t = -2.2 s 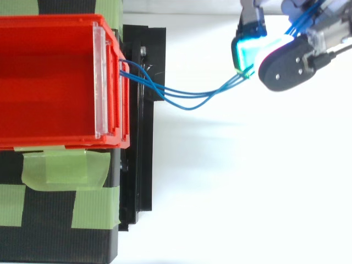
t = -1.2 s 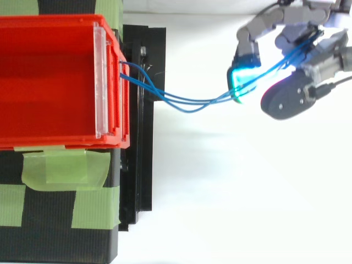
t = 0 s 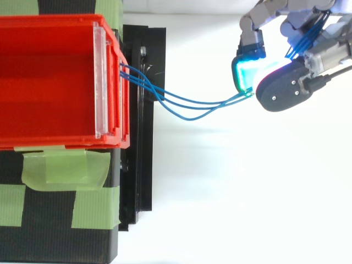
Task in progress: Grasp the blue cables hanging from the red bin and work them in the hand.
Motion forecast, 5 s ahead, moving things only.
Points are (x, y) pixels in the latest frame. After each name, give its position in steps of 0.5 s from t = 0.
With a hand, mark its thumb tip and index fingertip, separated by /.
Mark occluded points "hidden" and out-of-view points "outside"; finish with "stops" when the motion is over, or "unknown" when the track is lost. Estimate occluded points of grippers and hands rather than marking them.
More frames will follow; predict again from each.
blue cable bundle: (228, 95) (222, 117) (211, 139) (200, 152) (195, 156) (195, 133) (196, 125) (196, 123) (195, 122) (195, 121) (195, 118)
robot hand: (259, 100)/(247, 93) (254, 134)/(240, 120) (240, 166)/(228, 152) (227, 182)/(217, 169) (217, 184)/(206, 173) (210, 147)/(202, 141) (210, 136)/(203, 131) (210, 135)/(203, 128) (209, 134)/(202, 126) (209, 133)/(202, 124) (208, 128)/(202, 119)

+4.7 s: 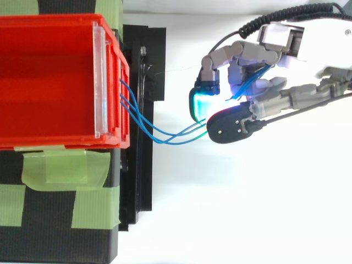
blue cable bundle: (195, 121) (196, 115) (196, 112) (197, 109) (198, 109) (199, 112) (198, 114) (198, 115) (200, 114) (201, 111) (204, 107)
robot hand: (208, 133)/(201, 123) (208, 124)/(202, 116) (210, 120)/(199, 111) (212, 117)/(196, 106) (214, 117)/(193, 105) (218, 126)/(194, 112) (217, 127)/(193, 114) (215, 126)/(192, 114) (227, 137)/(197, 116) (233, 135)/(203, 116) (230, 121)/(207, 113)

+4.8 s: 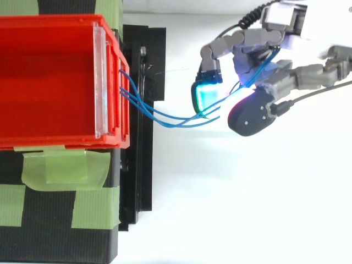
blue cable bundle: (202, 109) (207, 104) (211, 99) (213, 92) (213, 91) (213, 91) (213, 91) (213, 91) (213, 94) stops
robot hand: (231, 125)/(206, 115) (230, 116)/(210, 110) (228, 107)/(214, 105) (224, 94)/(211, 94) (228, 95)/(209, 91) (231, 101)/(209, 91) (230, 108)/(210, 92) (228, 107)/(210, 92) (225, 113)/(209, 97) (223, 116)/(207, 99) (222, 116)/(205, 98)

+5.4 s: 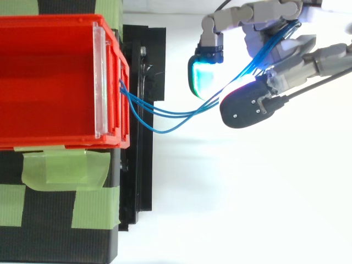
blue cable bundle: (213, 96) (211, 91) (210, 86) (209, 85) (209, 84) (209, 84) (209, 84) (210, 86) (214, 91) (214, 92) (214, 89)
robot hand: (222, 116)/(203, 98) (217, 108)/(199, 90) (217, 96)/(197, 86) (217, 92)/(197, 85) (217, 92)/(197, 85) (217, 92)/(197, 85) (218, 93)/(196, 87) (219, 96)/(195, 93) (227, 112)/(201, 91) (237, 120)/(208, 94) (232, 117)/(207, 91)

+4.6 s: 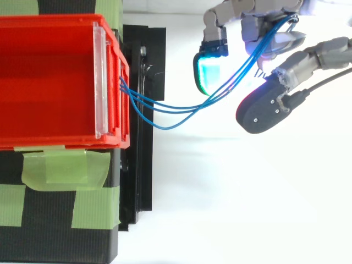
blue cable bundle: (215, 92) (213, 88) (212, 84) (212, 81) (214, 77) (216, 89) (217, 92) (217, 88) (217, 89) (218, 96) (218, 99)
robot hand: (239, 122)/(210, 94) (230, 115)/(206, 90) (222, 109)/(202, 85) (214, 103)/(199, 81) (214, 102)/(197, 77) (220, 118)/(201, 90) (225, 111)/(197, 92) (236, 74)/(182, 88) (228, 98)/(187, 87) (238, 124)/(206, 99) (240, 136)/(216, 105)

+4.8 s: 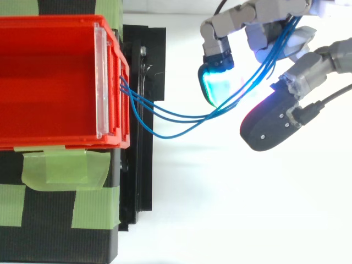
blue cable bundle: (219, 100) (218, 98) (217, 96) (217, 92) (217, 88) (219, 87) (220, 94) (221, 99) (222, 101) stops
robot hand: (244, 140)/(218, 107) (234, 130)/(213, 102) (224, 121)/(209, 98) (221, 117)/(205, 92) (229, 92)/(190, 97) (237, 82)/(191, 98) (236, 118)/(197, 99) (235, 139)/(203, 102) (232, 139)/(210, 108) (228, 136)/(212, 111) (224, 132)/(208, 107)

